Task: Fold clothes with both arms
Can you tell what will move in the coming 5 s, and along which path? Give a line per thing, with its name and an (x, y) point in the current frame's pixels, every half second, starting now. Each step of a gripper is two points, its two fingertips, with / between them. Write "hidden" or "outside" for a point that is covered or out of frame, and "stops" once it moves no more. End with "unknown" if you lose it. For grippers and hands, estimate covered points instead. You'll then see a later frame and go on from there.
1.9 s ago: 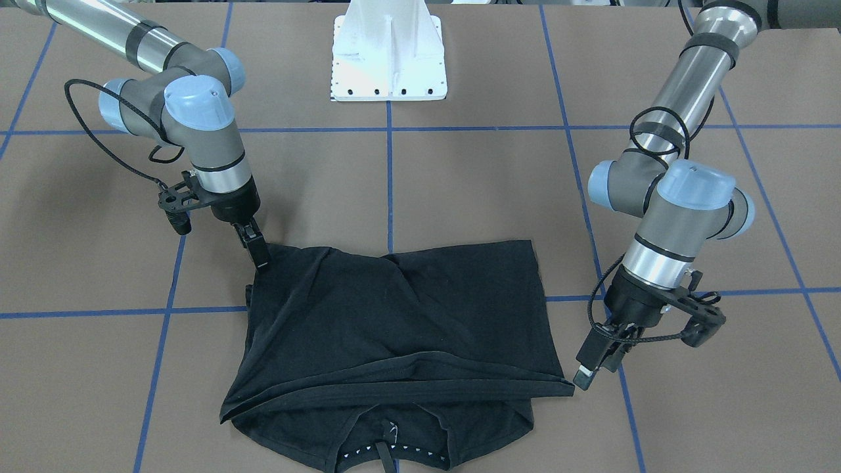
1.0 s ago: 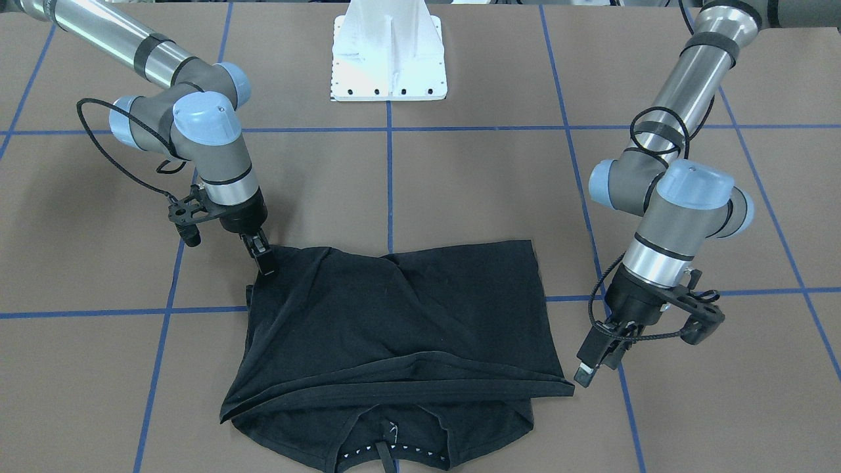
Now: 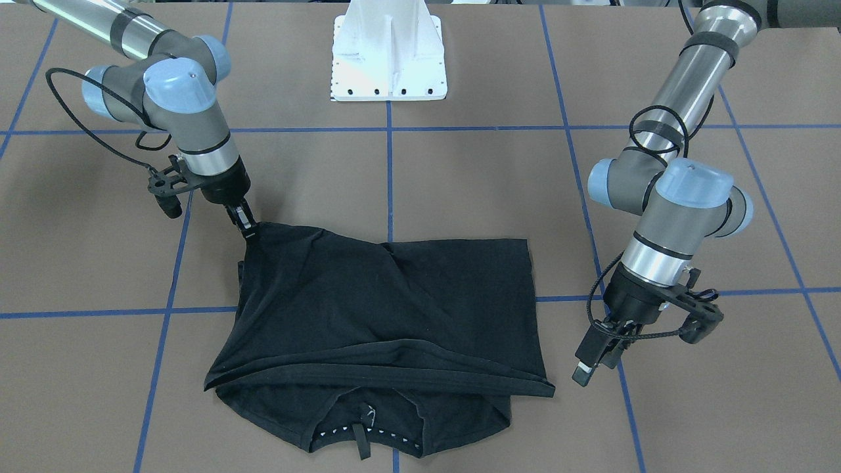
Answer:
black t-shirt: (382, 335) (345, 268) (336, 233) (335, 227) (335, 227) (335, 227) (335, 227) (356, 252) (377, 278) (379, 302) (380, 310)
robot's left gripper: (606, 367)/(579, 382) (590, 356)/(562, 370) (556, 318)/(526, 326) (511, 236)/(477, 242) (495, 216)/(463, 223) (481, 226)/(454, 232) (470, 235)/(467, 236) (488, 254)/(488, 254) (490, 345)/(489, 345) (452, 416)/(449, 416) (492, 382)/(443, 380)
robot's right gripper: (253, 240)/(253, 239) (264, 145)/(264, 144) (297, 71)/(290, 62) (308, 96)/(285, 63) (289, 154)/(266, 121) (278, 184)/(254, 150) (274, 191)/(251, 157) (258, 201)/(227, 172) (239, 204)/(204, 178) (239, 204)/(204, 177) (250, 209)/(214, 184)

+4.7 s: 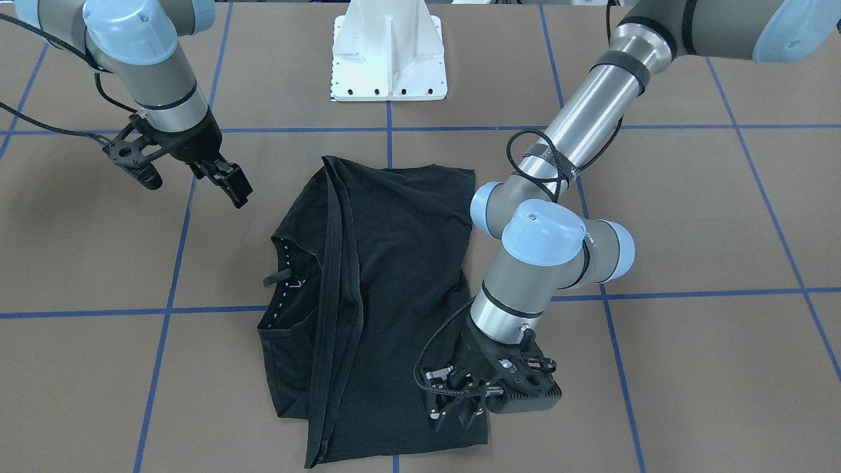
black t-shirt: (380, 310) (380, 310) (380, 310) (380, 310) (380, 310) (380, 310) (375, 303) (369, 294) (365, 287) stops
robot's left gripper: (461, 422)/(436, 424) (515, 351)/(466, 346) (563, 291)/(519, 283) (573, 283)/(531, 275) (574, 283)/(532, 275) (575, 283)/(533, 275) (575, 283)/(533, 275) (574, 282)/(532, 274) stops
robot's right gripper: (241, 204)/(205, 177) (263, 210)/(226, 188) (324, 177)/(282, 171) (333, 166)/(306, 169) (340, 173)/(314, 178) (348, 182)/(324, 188) (337, 186)/(334, 187) (321, 182)/(321, 182) (290, 157)/(289, 157) (300, 159)/(271, 159) (325, 207)/(278, 207)

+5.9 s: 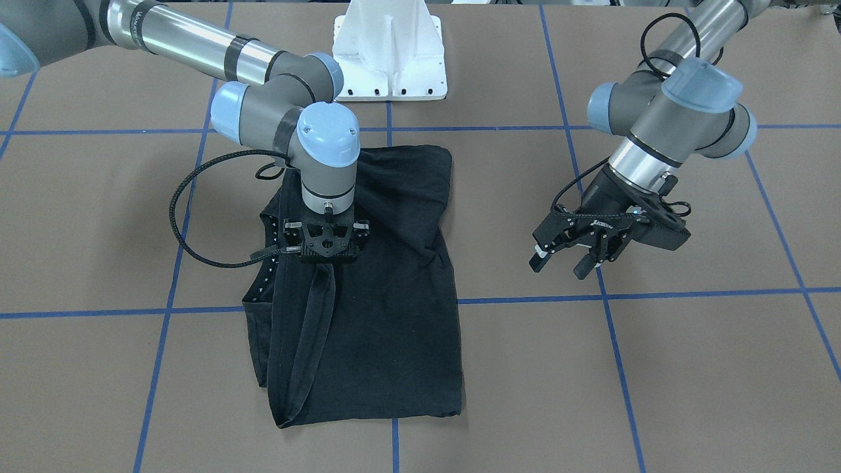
robot's right gripper: (343, 258)/(310, 258) (329, 261)/(321, 261) (314, 266)/(314, 266) (268, 251)/(268, 251) (273, 251)/(257, 251) (294, 240)/(248, 232) (310, 207)/(281, 182) (307, 177)/(288, 151) (310, 170)/(290, 146) (305, 181)/(283, 157) (306, 188)/(284, 165)

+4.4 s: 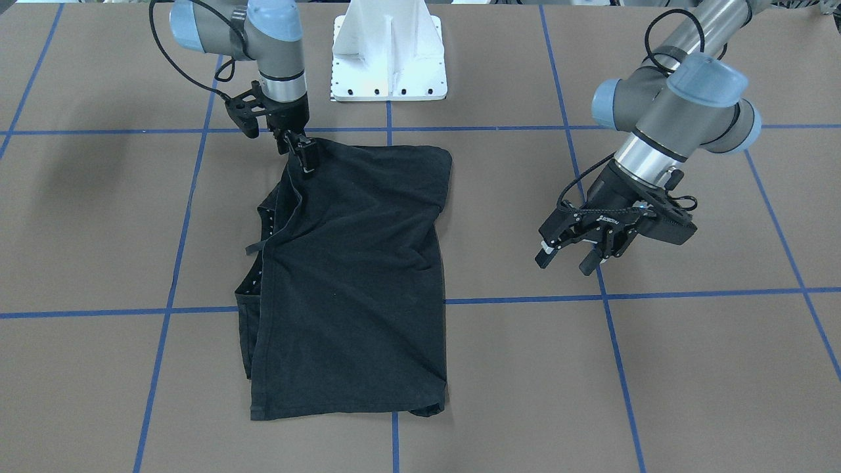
robot's left gripper: (581, 273)/(540, 266) (582, 273)/(541, 266) (586, 273)/(545, 266) (586, 271)/(546, 264) (583, 269)/(544, 263) (572, 260)/(536, 256) (520, 214)/(491, 207) (484, 179)/(459, 180) (468, 160)/(444, 163) (459, 157)/(435, 160) (455, 161)/(435, 165)
robot's right gripper: (307, 178)/(285, 155) (305, 187)/(283, 163) (306, 189)/(289, 171) (306, 188)/(293, 174) (301, 184)/(299, 182) (300, 181)/(299, 180) (298, 176)/(297, 175) stops

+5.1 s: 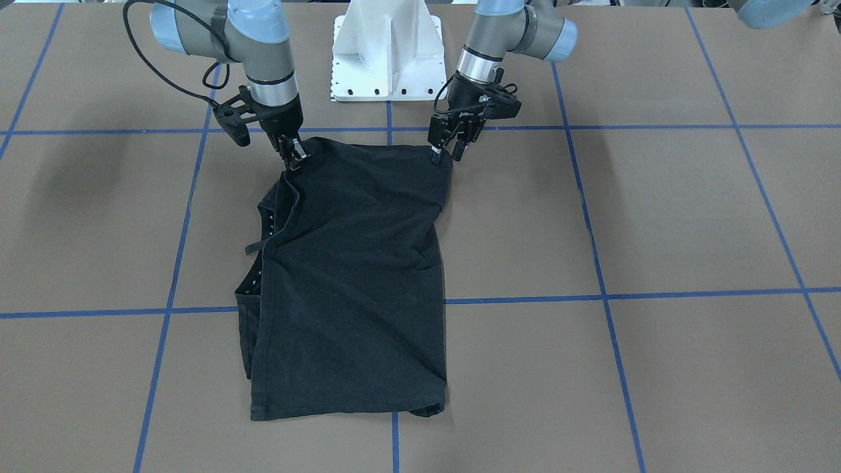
black t-shirt: (348, 279) (348, 279) (349, 275) (352, 254) (355, 238) (359, 270) (363, 302) (355, 305) stops
robot's left gripper: (455, 161)/(434, 164) (448, 162)/(437, 164) (437, 144)/(437, 145) (422, 110)/(422, 110) (411, 86)/(410, 86) (433, 146)/(433, 146) (445, 274)/(445, 274) (495, 348)/(468, 357) (500, 328)/(459, 339) (528, 308)/(488, 316) (619, 286)/(579, 288)
robot's right gripper: (295, 175)/(294, 174) (295, 176)/(294, 174) (296, 173)/(295, 172) (290, 158)/(289, 157) (281, 143)/(280, 142) (273, 193)/(272, 191) (287, 307)/(285, 304) (293, 387)/(267, 359) (331, 331)/(291, 297) (368, 247)/(328, 223) (364, 265)/(361, 263)

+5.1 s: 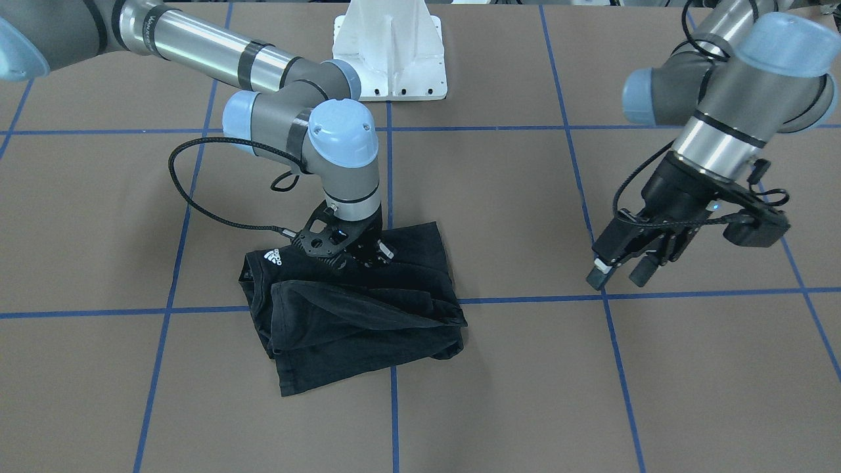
robot's left gripper: (634, 284)/(594, 286) (682, 262)/(642, 262) (692, 248)/(653, 247) (710, 246)/(667, 241) (772, 237)/(714, 222) outside/(809, 219) outside outside outside outside outside
robot's right gripper: (364, 269)/(364, 269) (365, 312)/(365, 312) (377, 367)/(377, 367) (351, 382)/(351, 382) (192, 334)/(192, 334) outside outside outside outside outside outside

